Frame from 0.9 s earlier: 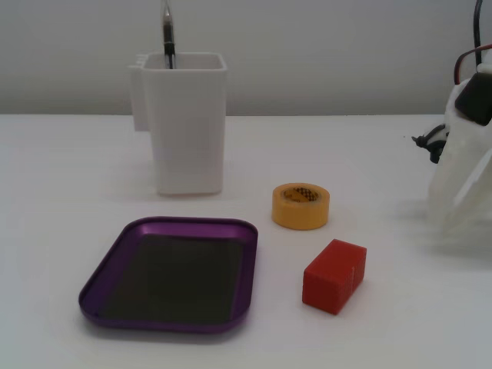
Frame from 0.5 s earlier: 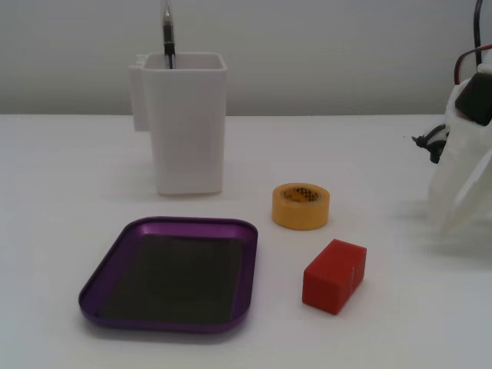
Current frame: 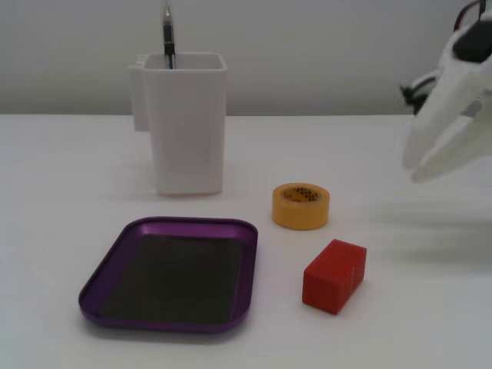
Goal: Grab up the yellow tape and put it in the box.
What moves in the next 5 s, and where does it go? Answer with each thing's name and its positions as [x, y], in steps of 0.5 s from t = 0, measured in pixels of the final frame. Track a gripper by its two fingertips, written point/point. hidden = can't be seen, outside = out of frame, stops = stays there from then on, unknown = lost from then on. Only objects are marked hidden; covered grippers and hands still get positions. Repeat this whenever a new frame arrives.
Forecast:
yellow tape roll: [301, 206] [301, 206] [301, 206] [302, 205] [306, 204] [359, 222] [339, 57] [222, 161] [195, 243] [196, 259] [196, 259]
white robot gripper: [407, 168]/[414, 180] [363, 38]/[384, 67] [323, 161]/[372, 167] [306, 190]/[359, 196] [315, 203]/[367, 209] [372, 216]/[394, 219] [360, 52]/[385, 57] [240, 157]/[263, 166] [209, 234]/[236, 238] [210, 227]/[252, 227] [286, 165]/[328, 171]

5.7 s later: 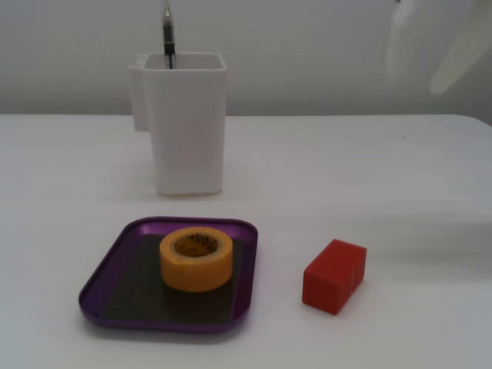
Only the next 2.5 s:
white robot gripper: [393, 78]/[434, 94] [385, 111]/[424, 131] [378, 144]/[413, 169] [371, 177]/[402, 207] [393, 195]/[404, 211] [397, 198]/[404, 211]

